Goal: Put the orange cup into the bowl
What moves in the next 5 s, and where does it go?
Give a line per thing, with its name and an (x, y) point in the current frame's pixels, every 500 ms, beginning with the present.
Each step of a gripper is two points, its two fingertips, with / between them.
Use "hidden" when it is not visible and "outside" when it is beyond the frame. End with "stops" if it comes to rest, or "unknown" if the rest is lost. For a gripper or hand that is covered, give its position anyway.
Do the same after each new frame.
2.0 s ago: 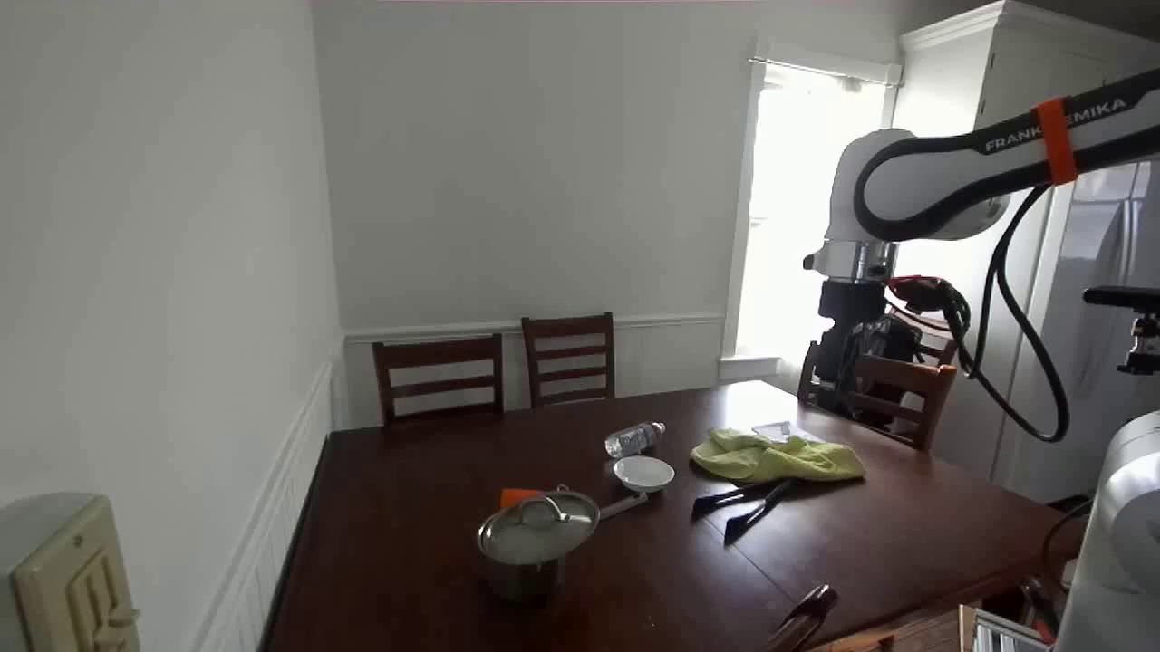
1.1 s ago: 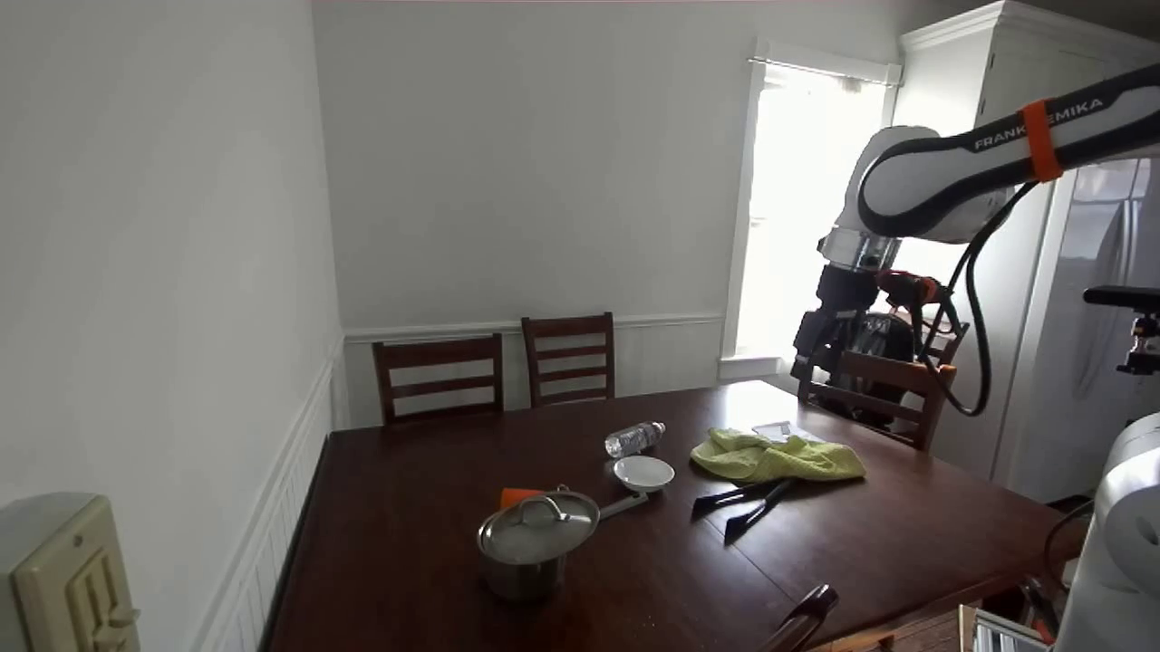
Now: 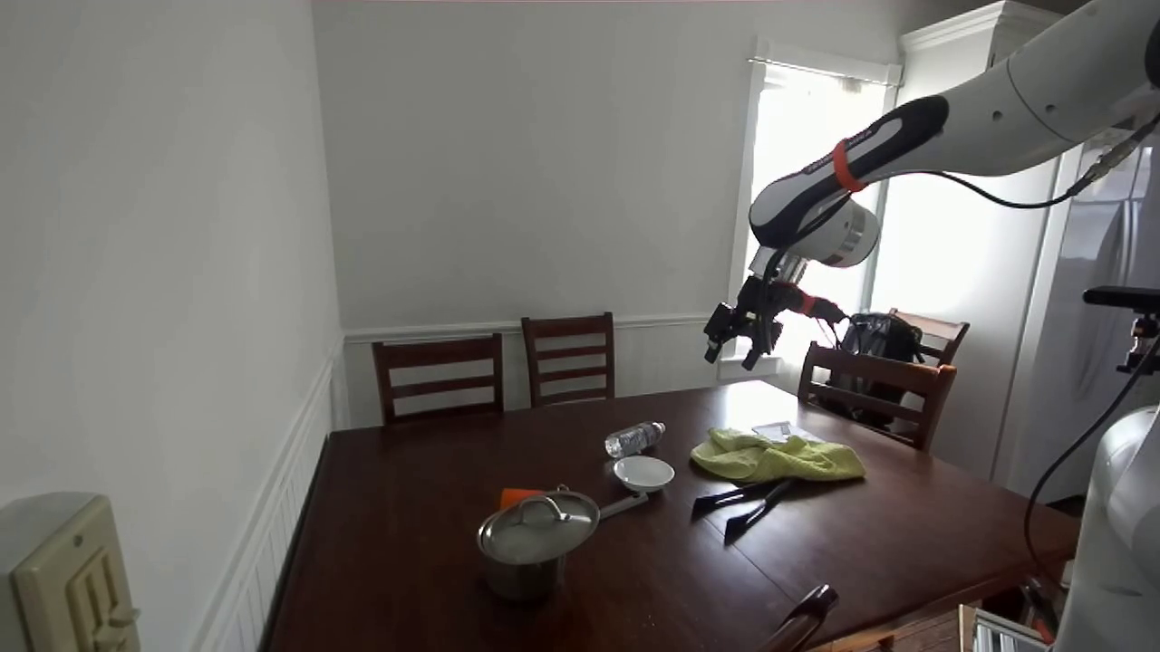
gripper: (746, 369)/(711, 362) (720, 382)/(678, 375) (663, 387)/(618, 391) (621, 403)/(577, 418) (620, 401)/(576, 416) (582, 420)/(539, 437) (574, 453)/(536, 474) (556, 457)/(520, 480) (553, 464)/(517, 488) stops

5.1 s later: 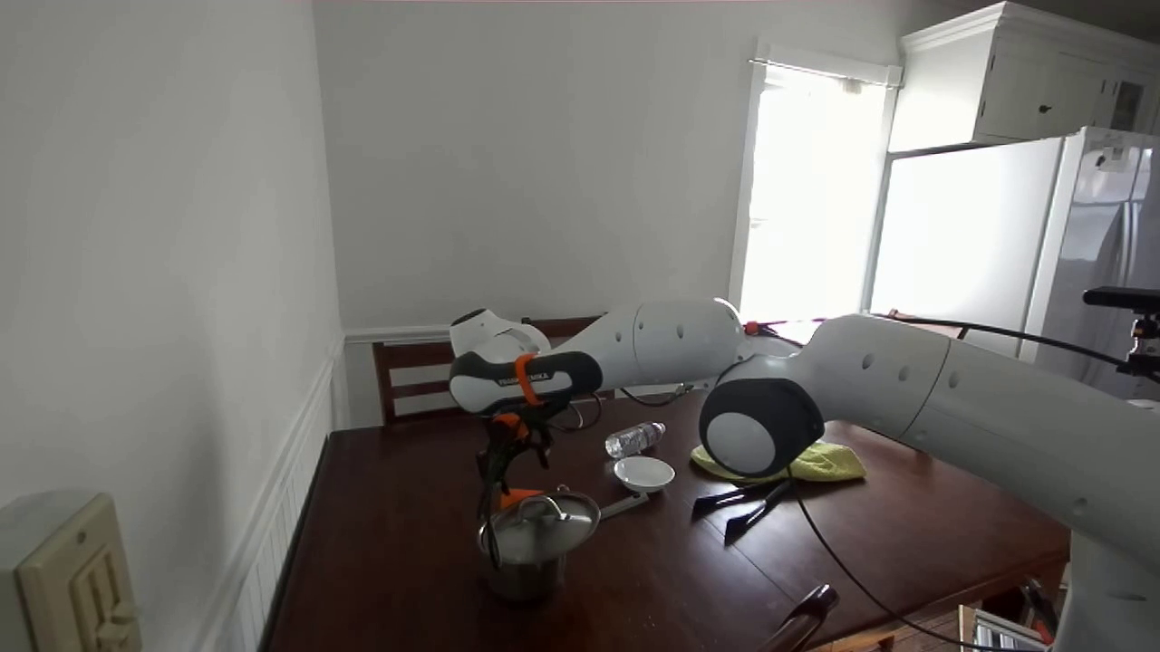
orange cup: (522, 511) (522, 511) (526, 511) (553, 504) (546, 496) (544, 447) (558, 439) (565, 437) (597, 424) (618, 428) (638, 431)
gripper: (546, 466)/(510, 490) (530, 469)/(492, 490) (549, 486)/(512, 506) (568, 490)/(553, 499) (570, 482)/(568, 484) (563, 442)/(561, 443) (578, 440)/(575, 440) (577, 443)/(574, 443) (623, 419)/(620, 419) (660, 424)/(658, 423) (657, 433)/(654, 432)

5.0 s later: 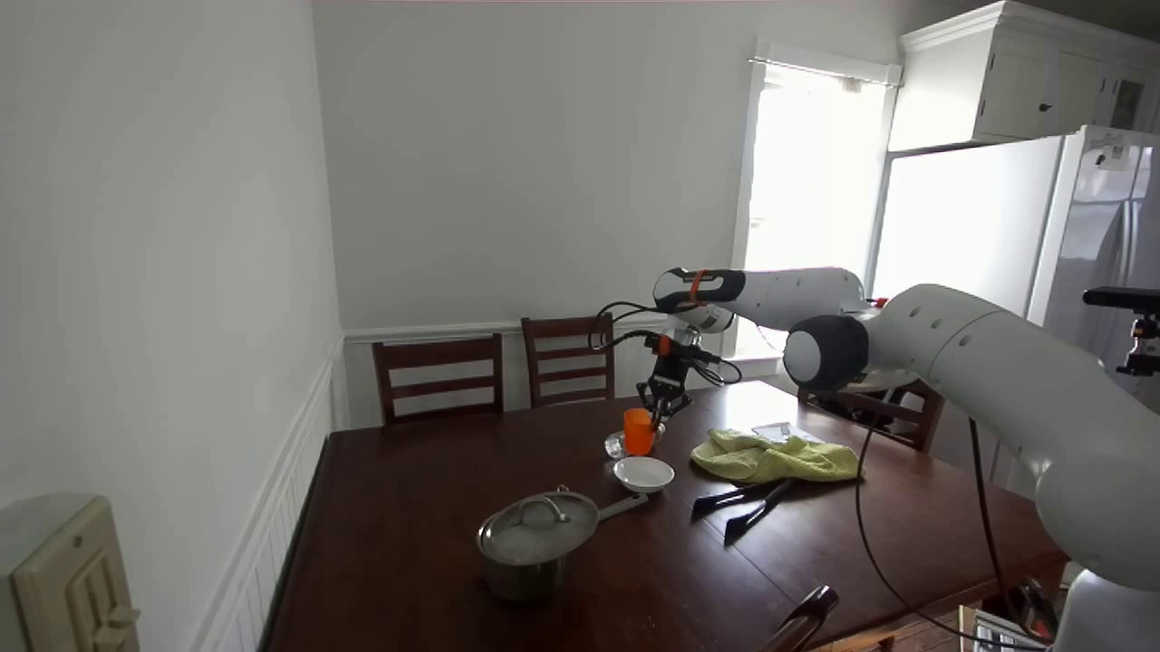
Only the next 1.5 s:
orange cup: (638, 431) (640, 449) (643, 458) (643, 464)
gripper: (657, 433)/(654, 432) (658, 452)/(656, 451) (660, 459)/(657, 458) (662, 465)/(651, 462)

